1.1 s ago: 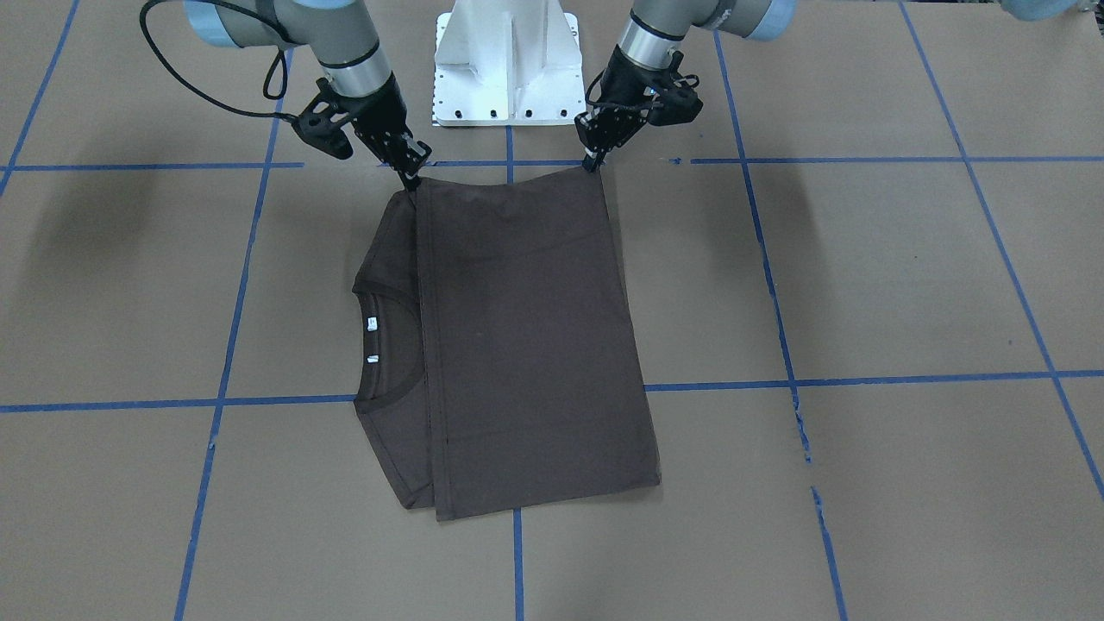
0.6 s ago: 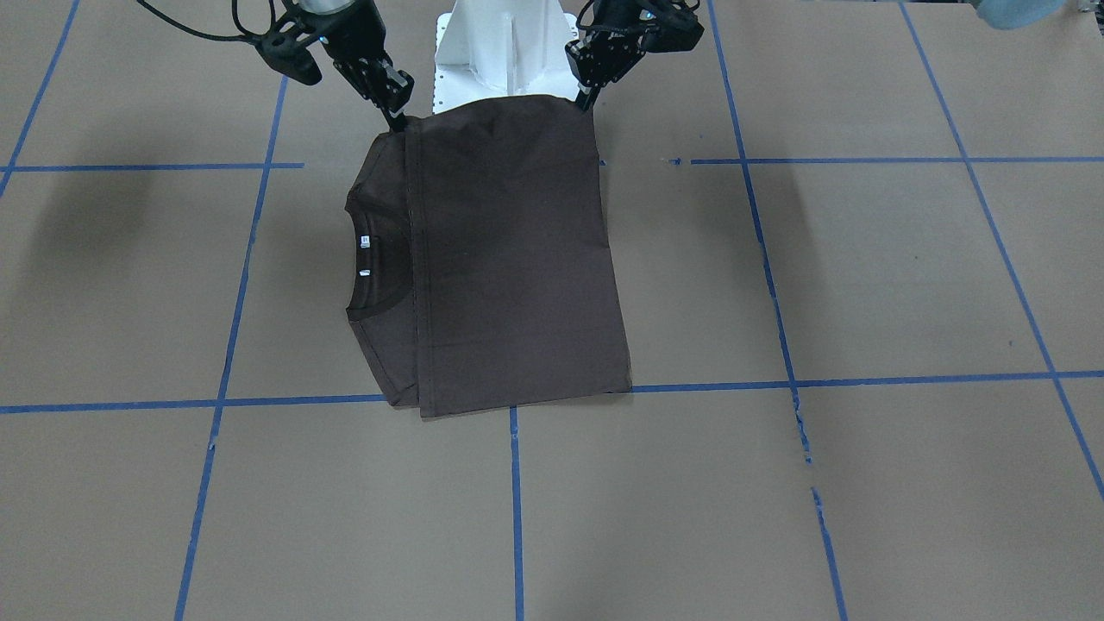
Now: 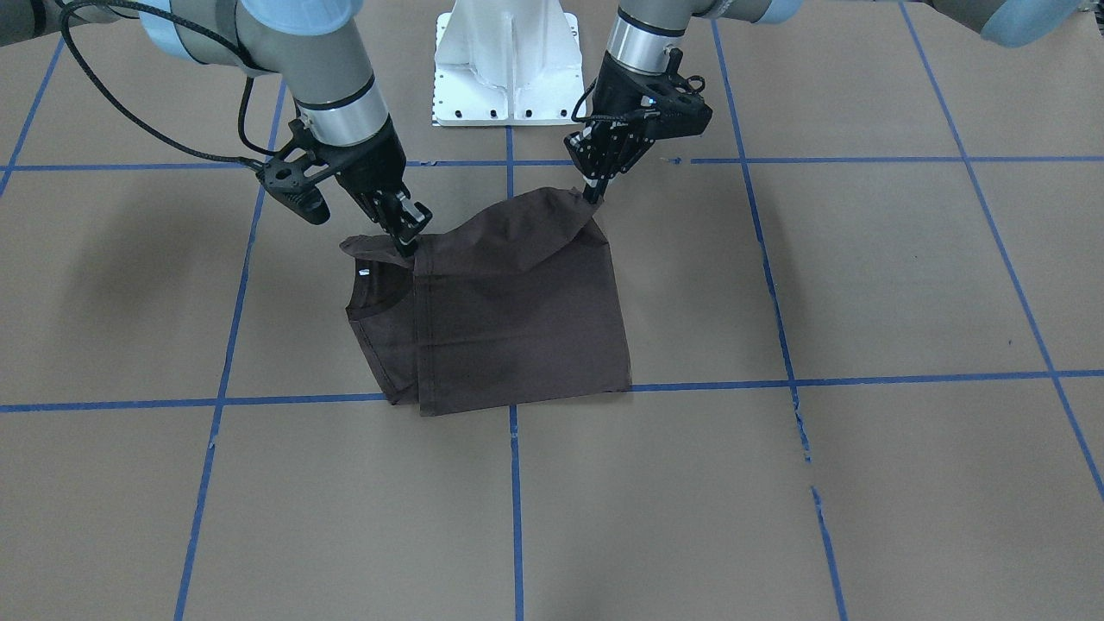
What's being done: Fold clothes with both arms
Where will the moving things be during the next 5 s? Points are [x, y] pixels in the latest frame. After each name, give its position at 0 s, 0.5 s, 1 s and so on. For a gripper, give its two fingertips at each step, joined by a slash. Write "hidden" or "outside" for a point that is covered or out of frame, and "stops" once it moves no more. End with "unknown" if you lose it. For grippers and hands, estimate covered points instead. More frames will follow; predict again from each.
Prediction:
dark brown T-shirt: [495, 307] [498, 325] [500, 340] [499, 349] [499, 358] stops
robot's left gripper: [590, 202]/[589, 202] [618, 293]/[617, 293] [632, 355]/[630, 356] [687, 431]/[647, 439] [763, 426]/[702, 428] [987, 398]/[913, 384] outside/[1099, 331] outside/[1102, 297] outside/[1093, 237] outside/[1100, 236] outside
robot's right gripper: [410, 251]/[409, 251] [431, 323]/[430, 322] [427, 371]/[427, 371] [389, 459]/[373, 447] [285, 507]/[231, 472] [1, 518]/outside outside outside outside stops

